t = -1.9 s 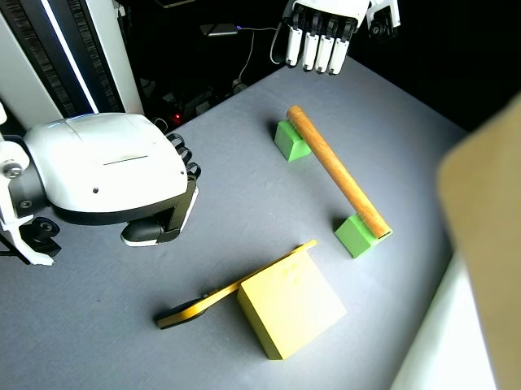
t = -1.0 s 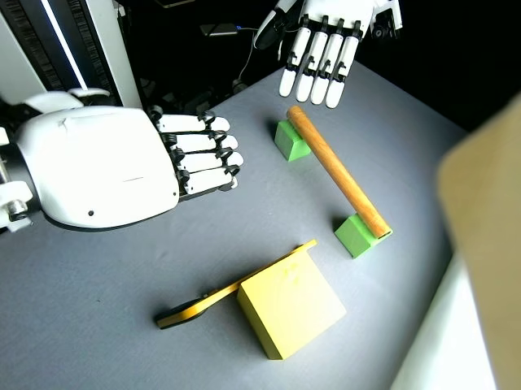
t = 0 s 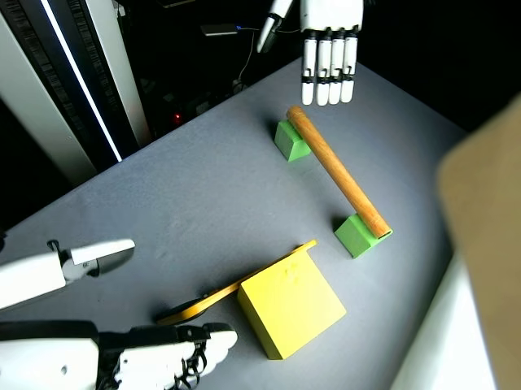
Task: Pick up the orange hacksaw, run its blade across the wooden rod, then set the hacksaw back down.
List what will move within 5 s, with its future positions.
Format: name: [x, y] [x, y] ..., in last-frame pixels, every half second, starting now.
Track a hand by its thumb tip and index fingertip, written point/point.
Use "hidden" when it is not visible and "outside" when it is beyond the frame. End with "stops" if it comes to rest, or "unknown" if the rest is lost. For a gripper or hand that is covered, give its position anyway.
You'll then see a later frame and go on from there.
orange hacksaw with black handle: [234, 286] [234, 286] [234, 286] [234, 286] [234, 286] [234, 286] [234, 286] [234, 286] [235, 286] [227, 280] [225, 249]
left robot hand: [134, 245]/[236, 334] [134, 260]/[225, 342] [133, 274]/[213, 349] [147, 276]/[221, 348] [166, 275]/[233, 343] [184, 275]/[245, 339] [196, 270]/[256, 332] [206, 269]/[263, 329] [213, 271]/[265, 328] [214, 287]/[257, 317] [214, 255]/[229, 251]
right robot hand: [260, 52]/[307, 104] [257, 62]/[300, 114] [254, 72]/[292, 123] [255, 75]/[293, 126] [257, 77]/[296, 127] [260, 79]/[299, 128] [269, 82]/[309, 130] stops

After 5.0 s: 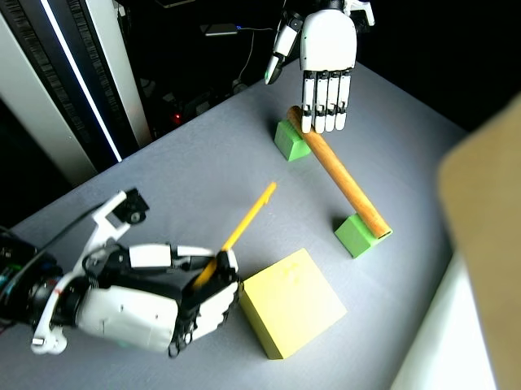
orange hacksaw with black handle: [225, 249] [224, 244] [234, 268] [268, 282] [307, 249] [333, 206] [325, 199] [327, 191] [332, 188] [338, 186] [346, 179]
left robot hand: [214, 255]/[229, 251] [207, 253]/[226, 245] [211, 281]/[233, 273] [242, 295]/[263, 291] [286, 257]/[307, 254] [319, 208]/[343, 203] [315, 197]/[334, 195] [317, 189]/[335, 188] [321, 188]/[338, 187] [325, 187]/[341, 186] [333, 181]/[348, 181]

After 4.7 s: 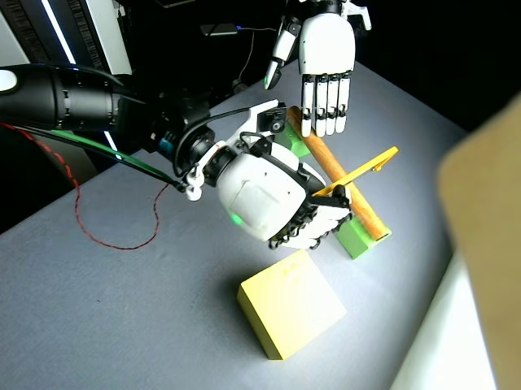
orange hacksaw with black handle: [340, 184] [350, 176] [353, 176] [328, 204] [308, 201] [278, 208] [247, 215] [244, 220] [240, 225] [243, 241] [243, 242]
left robot hand: [326, 186]/[342, 186] [337, 177]/[353, 177] [339, 177]/[356, 178] [312, 207]/[329, 209] [292, 203]/[307, 206] [259, 209]/[274, 214] [227, 214]/[240, 223] [224, 218]/[238, 227] [221, 223]/[236, 231] [226, 179]/[262, 244] [233, 120]/[272, 189]
right robot hand: [267, 89]/[306, 136] [267, 89]/[307, 136] [268, 89]/[307, 136] [267, 90]/[306, 137] [267, 90]/[306, 137] [267, 90]/[307, 137] [268, 90]/[307, 137] [262, 84]/[300, 133] [256, 77]/[294, 129] [239, 56]/[263, 106] [229, 45]/[242, 82]

